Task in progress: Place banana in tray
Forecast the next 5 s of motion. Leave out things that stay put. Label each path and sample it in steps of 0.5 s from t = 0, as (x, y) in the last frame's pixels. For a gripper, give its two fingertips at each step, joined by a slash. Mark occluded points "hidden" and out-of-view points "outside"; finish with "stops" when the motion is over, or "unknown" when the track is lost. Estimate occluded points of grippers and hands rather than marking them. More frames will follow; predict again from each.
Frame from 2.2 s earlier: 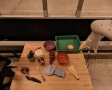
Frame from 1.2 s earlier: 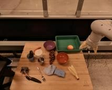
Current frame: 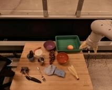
yellow banana: (73, 72) (73, 72) (73, 72) (73, 72) (73, 72) (73, 72) (74, 72) (74, 71) (75, 68) (76, 65) (78, 52)
robot's right gripper: (81, 49)/(95, 53) (79, 51)/(93, 55) (73, 61)/(87, 65) (72, 64)/(85, 68) (70, 66)/(83, 69) (68, 68)/(80, 70) (67, 69)/(79, 72) (70, 72)/(77, 73) (73, 72)/(74, 73) (76, 67)/(77, 67) (79, 53)/(80, 53)

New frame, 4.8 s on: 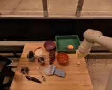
yellow banana: (78, 57) (78, 44) (69, 40) (66, 40) (62, 39) (62, 40) (62, 40) (61, 39) (60, 39) (61, 41) (62, 42)
robot's right gripper: (79, 58)/(79, 59) (78, 46)/(79, 47) (70, 42)/(71, 42) (64, 41)/(65, 41) (63, 41)/(64, 41) (63, 41)/(64, 41) (63, 41)/(64, 41) (62, 41)/(62, 41) (61, 41)/(61, 41) (60, 43)/(63, 43) (59, 43)/(66, 45)

